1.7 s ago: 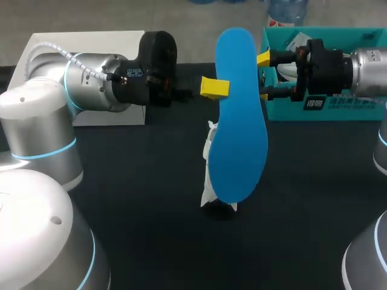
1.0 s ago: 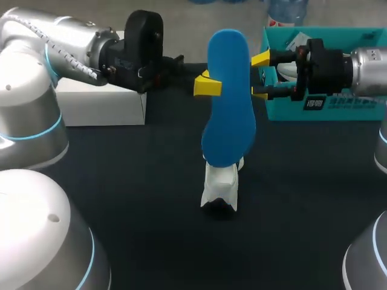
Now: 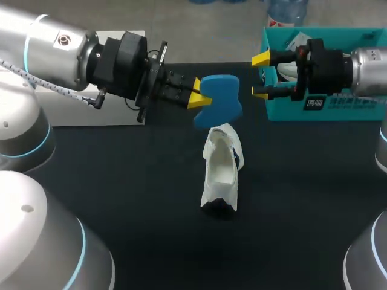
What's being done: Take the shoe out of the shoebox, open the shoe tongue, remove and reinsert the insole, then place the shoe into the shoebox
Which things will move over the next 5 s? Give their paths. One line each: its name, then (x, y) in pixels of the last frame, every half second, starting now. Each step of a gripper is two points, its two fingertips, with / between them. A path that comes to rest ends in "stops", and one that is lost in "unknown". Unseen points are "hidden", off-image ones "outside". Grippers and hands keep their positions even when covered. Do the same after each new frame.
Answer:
black and blue insole: (219, 101) (220, 97) (221, 98) (222, 102) (227, 96) (228, 92) (228, 94) (228, 97) (227, 102) (226, 105) (224, 109)
robot's left gripper: (212, 98)/(211, 99) (213, 97)/(213, 99) (212, 101)/(212, 103) (213, 110)/(213, 111) (226, 106)/(225, 107) (225, 100)/(224, 101) (224, 103)/(224, 104) (223, 97)/(213, 113) (221, 81)/(199, 104) (223, 69)/(194, 89) (225, 65)/(190, 81)
robot's right gripper: (251, 64)/(252, 89) (251, 64)/(252, 89) (251, 64)/(252, 89) (247, 65)/(248, 90) (232, 68)/(234, 92) (233, 77)/(234, 91) (235, 83)/(235, 85) (235, 86)/(235, 87) (234, 91)/(234, 93) (231, 94)/(231, 96) (229, 99)/(230, 100)

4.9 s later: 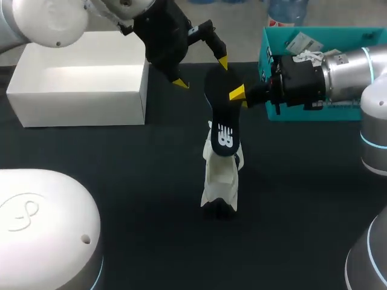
black and blue insole: (224, 109) (223, 109) (223, 110) (224, 111) (225, 112) (225, 112) (227, 111) (229, 109) (230, 105) (230, 100) (229, 95)
robot's left gripper: (224, 67)/(190, 84) (234, 61)/(195, 73) (236, 62)/(196, 67) (244, 62)/(203, 67) (248, 61)/(208, 67) (252, 58)/(211, 67) (236, 58)/(199, 73) (225, 61)/(193, 78) (223, 56)/(196, 79) (215, 59)/(196, 82) (219, 67)/(205, 90)
robot's right gripper: (230, 98)/(230, 99) (228, 98)/(229, 99) (229, 97)/(229, 99) (230, 100)/(230, 101) (231, 101)/(231, 102) (232, 101)/(232, 102) (233, 99)/(233, 101) (235, 98)/(235, 100) (236, 94)/(236, 95) (237, 89)/(237, 90) (237, 84)/(237, 86)

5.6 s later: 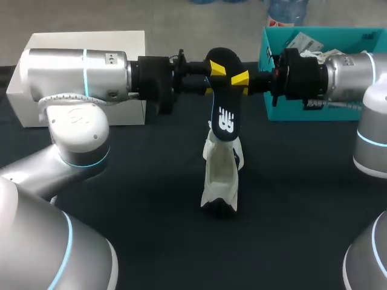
black and blue insole: (225, 93) (225, 92) (224, 94) (221, 95) (220, 94) (221, 92) (222, 92) (221, 94) (221, 98) stops
robot's left gripper: (224, 72)/(221, 84) (224, 79)/(224, 80) (223, 81)/(223, 83) (218, 82)/(217, 84) (218, 82)/(217, 84) (218, 78)/(218, 80) (220, 77)/(220, 79) (220, 78)/(220, 81) (219, 85)/(219, 88) stops
robot's right gripper: (231, 83)/(231, 84) (231, 83)/(231, 85) (233, 81)/(233, 91) (251, 78)/(253, 105) (254, 78)/(257, 105) (254, 77)/(257, 105) (254, 77)/(257, 105) (256, 81)/(260, 108) (272, 89)/(281, 118) (293, 103)/(306, 134) (303, 109)/(318, 141)

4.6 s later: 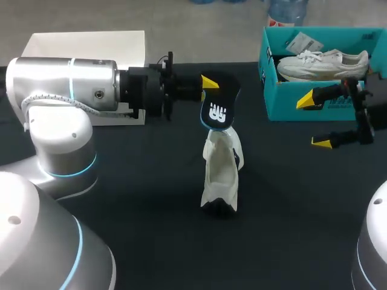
black and blue insole: (220, 100) (220, 100) (220, 100) (220, 100) (220, 100) (220, 100) (220, 100) (214, 107) (209, 115) (207, 129) (204, 143)
robot's left gripper: (217, 87)/(217, 90) (218, 87)/(217, 90) (217, 87)/(217, 90) (217, 87)/(217, 90) (217, 87)/(217, 90) (217, 87)/(217, 90) (217, 87)/(217, 90) (219, 93)/(219, 96) (211, 103)/(211, 106) (212, 109)/(212, 112) (207, 138)/(207, 140)
robot's right gripper: (297, 107)/(310, 138) (303, 110)/(318, 142) (333, 117)/(350, 147) (351, 118)/(370, 146) (351, 118)/(369, 147) (355, 115)/(373, 142) (344, 102)/(362, 127) stops

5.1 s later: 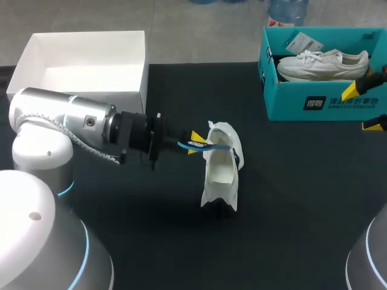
black and blue insole: (204, 146) (205, 161) (210, 161) (212, 159) (206, 155) (205, 160) (211, 159) (209, 155) (213, 165) (215, 169) (215, 171)
robot's left gripper: (207, 144)/(206, 146) (208, 157)/(207, 160) (212, 157)/(212, 159) (216, 155)/(215, 157) (210, 147)/(209, 150) (205, 156)/(205, 158) (214, 157)/(213, 160) (213, 149)/(213, 152) (217, 164)/(217, 167) (217, 170)/(216, 172) (216, 170)/(216, 172)

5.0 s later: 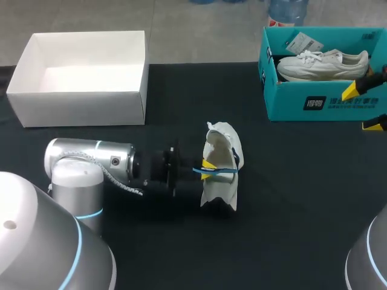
black and blue insole: (215, 171) (217, 170) (217, 171) (217, 172) (219, 171) (219, 170) (219, 169) (220, 168) (220, 167) (220, 166) (220, 164)
robot's left gripper: (216, 170)/(216, 172) (218, 168)/(218, 171) (219, 158)/(218, 177) (216, 169)/(216, 173) (217, 168)/(217, 170) (218, 164)/(218, 169) (217, 172)/(216, 175) (219, 171)/(218, 173) (220, 168)/(219, 171) (221, 165)/(220, 175) (217, 170)/(217, 173)

